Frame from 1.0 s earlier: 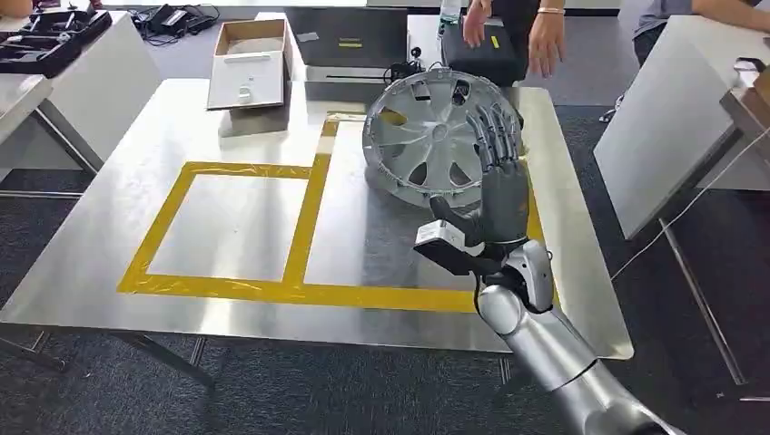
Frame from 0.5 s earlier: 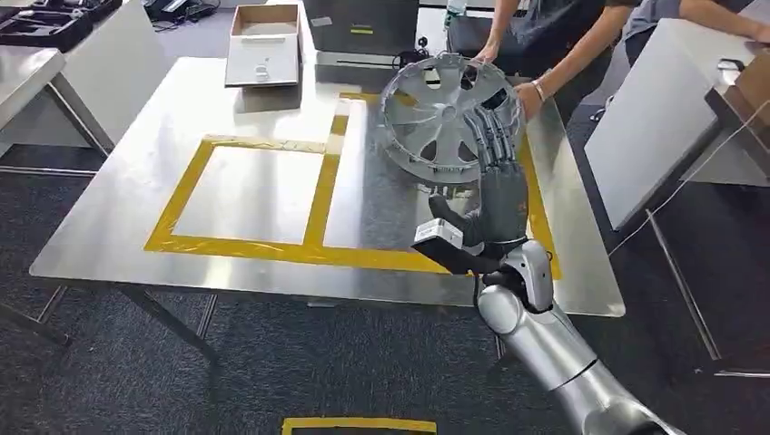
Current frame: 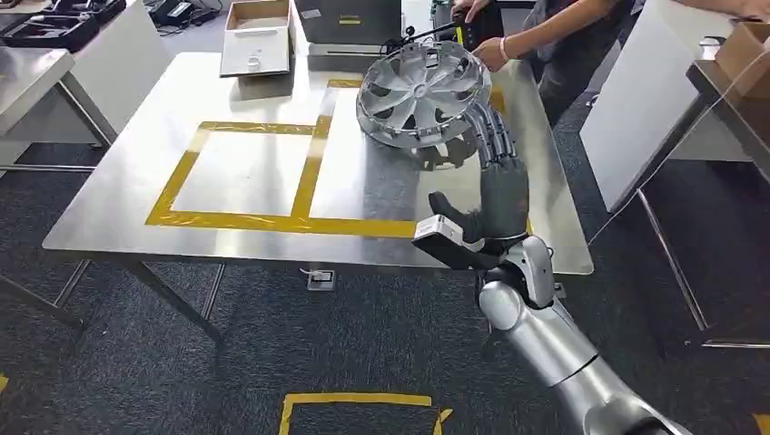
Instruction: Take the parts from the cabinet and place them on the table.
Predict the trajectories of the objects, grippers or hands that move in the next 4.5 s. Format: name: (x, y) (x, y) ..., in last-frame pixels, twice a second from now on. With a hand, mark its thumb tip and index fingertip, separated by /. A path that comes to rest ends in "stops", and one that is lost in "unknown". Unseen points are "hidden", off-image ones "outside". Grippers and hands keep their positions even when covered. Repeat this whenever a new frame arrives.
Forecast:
silver wheel hubcap: (424, 93) (426, 81) (428, 69) (430, 53) (416, 38) (433, 26) (431, 23) (430, 19) (417, 16) (417, 16)
right robot hand: (433, 196)/(466, 112) (431, 191)/(464, 107) (429, 186)/(462, 101) (420, 180)/(454, 95) (415, 181)/(451, 100) (427, 213)/(449, 156) (459, 319)/(481, 270) (491, 425)/(514, 383) outside outside

